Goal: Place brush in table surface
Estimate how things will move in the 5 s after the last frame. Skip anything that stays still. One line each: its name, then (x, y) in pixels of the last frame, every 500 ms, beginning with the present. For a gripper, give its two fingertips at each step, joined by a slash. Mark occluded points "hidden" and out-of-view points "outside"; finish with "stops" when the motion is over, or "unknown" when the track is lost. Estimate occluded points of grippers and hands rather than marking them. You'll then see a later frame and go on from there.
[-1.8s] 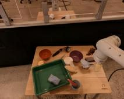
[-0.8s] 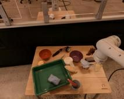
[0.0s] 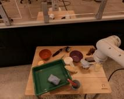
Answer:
robot's right gripper: (96, 71)/(92, 57) (96, 71)/(92, 57) (89, 63)/(85, 50) (78, 53)/(73, 40) (77, 52)/(73, 40) (75, 52)/(70, 40) (66, 52)/(60, 42) (63, 53)/(57, 43) (63, 53)/(57, 43) (63, 53)/(56, 44) (63, 54)/(57, 47)

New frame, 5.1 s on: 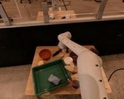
black dish brush: (62, 51) (62, 51) (62, 51) (62, 51) (62, 51) (62, 51) (62, 51) (62, 51) (62, 52) (63, 50) (64, 47)
robot's right gripper: (64, 55)/(57, 47) (64, 55)/(57, 47) (63, 55)/(57, 48) (63, 55)/(57, 49) (62, 55)/(58, 49) (62, 55)/(58, 49) (62, 54)/(58, 48) (61, 53)/(58, 49) (60, 51)/(60, 51) (62, 50)/(61, 50) (62, 46)/(62, 46)

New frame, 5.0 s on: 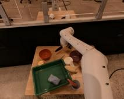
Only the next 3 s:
black dish brush: (64, 47) (65, 44) (65, 44) (64, 47) (63, 50) (64, 50) (64, 52)
robot's right gripper: (62, 46)/(62, 46) (63, 43)/(62, 43) (63, 43)/(63, 42) (61, 46)/(61, 46) (61, 50)/(60, 49) (64, 53)/(60, 48) (65, 54)/(60, 46)

